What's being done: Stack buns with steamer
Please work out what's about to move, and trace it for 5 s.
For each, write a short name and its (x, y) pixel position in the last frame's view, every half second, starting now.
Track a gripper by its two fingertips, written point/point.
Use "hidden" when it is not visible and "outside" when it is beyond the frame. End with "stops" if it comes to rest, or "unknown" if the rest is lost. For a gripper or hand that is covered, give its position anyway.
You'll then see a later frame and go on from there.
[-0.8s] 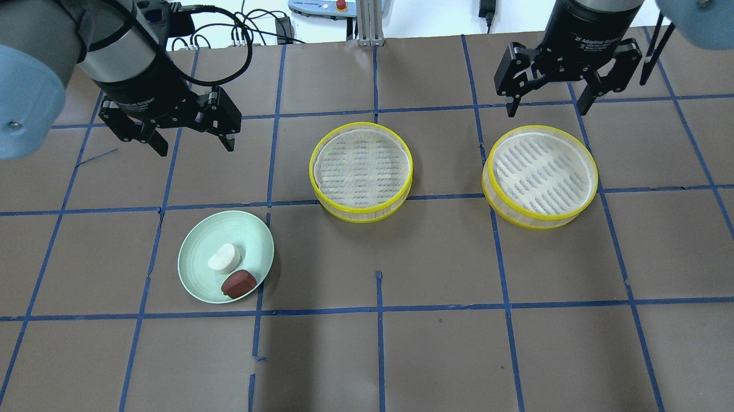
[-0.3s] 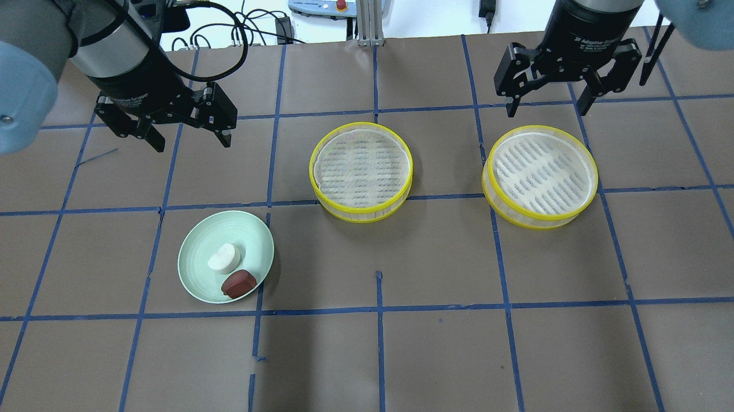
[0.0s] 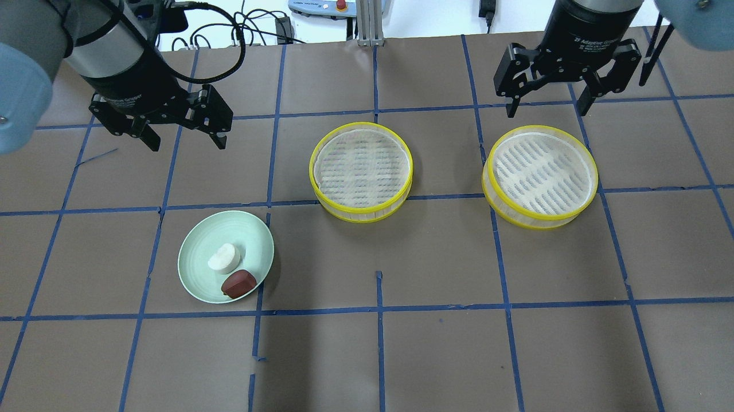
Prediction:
white bun: (224, 257) (224, 257) (224, 257) (224, 257) (224, 257) (222, 224) (265, 185) (326, 167) (341, 164) (347, 172) (352, 177)
yellow-rimmed steamer basket: (540, 176) (540, 176) (540, 176) (540, 176) (540, 176) (540, 176) (540, 176) (540, 176) (540, 175) (543, 167) (533, 156)
robot's left gripper: (161, 147)/(222, 145) (159, 182)/(214, 180) (190, 242)/(234, 241) (203, 255)/(242, 256) (218, 258)/(236, 258) (218, 226)/(222, 226) (261, 182)/(265, 180) (326, 164)/(329, 162) (329, 166)/(347, 156) (319, 167)/(353, 149) (298, 169)/(336, 153)
robot's right gripper: (512, 113)/(576, 112) (511, 113)/(575, 112) (508, 109)/(572, 107) (510, 79)/(574, 78) (502, 86)/(564, 85) (514, 97)/(570, 94) (573, 117)/(622, 114) (569, 151)/(613, 149) (573, 174)/(613, 174) (580, 180)/(597, 180) (593, 151)/(596, 151)

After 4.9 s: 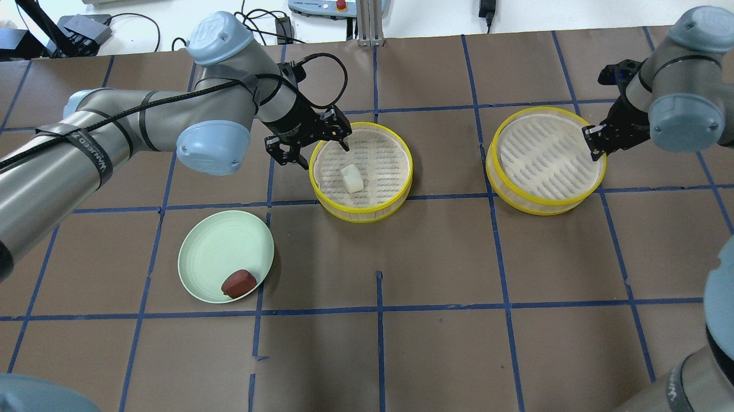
brown bun: (239, 284) (239, 284) (238, 284) (236, 283) (233, 278) (229, 228) (262, 174) (313, 157) (365, 151) (382, 139) (383, 141)
yellow-rimmed steamer basket: (546, 160) (477, 139) (413, 121) (384, 137) (360, 152) (359, 156) stops
robot's left gripper: (308, 166)/(345, 149) (240, 214)/(279, 208) (208, 264)/(250, 260) (216, 276)/(255, 273) (232, 271)/(243, 270) (229, 220)/(233, 219) (253, 164)/(256, 162) (311, 140)/(313, 138) (326, 140)/(344, 127) (282, 120)/(325, 98) (213, 131)/(271, 123)
robot's right gripper: (593, 158)/(597, 158) (553, 125)/(557, 125) (462, 129)/(466, 130) (416, 155)/(420, 156) (411, 162)/(415, 163) (411, 167)/(414, 168) (408, 167)/(416, 169) (425, 132)/(467, 140) (494, 105)/(549, 111) (502, 114)/(564, 115) (507, 113)/(569, 107)

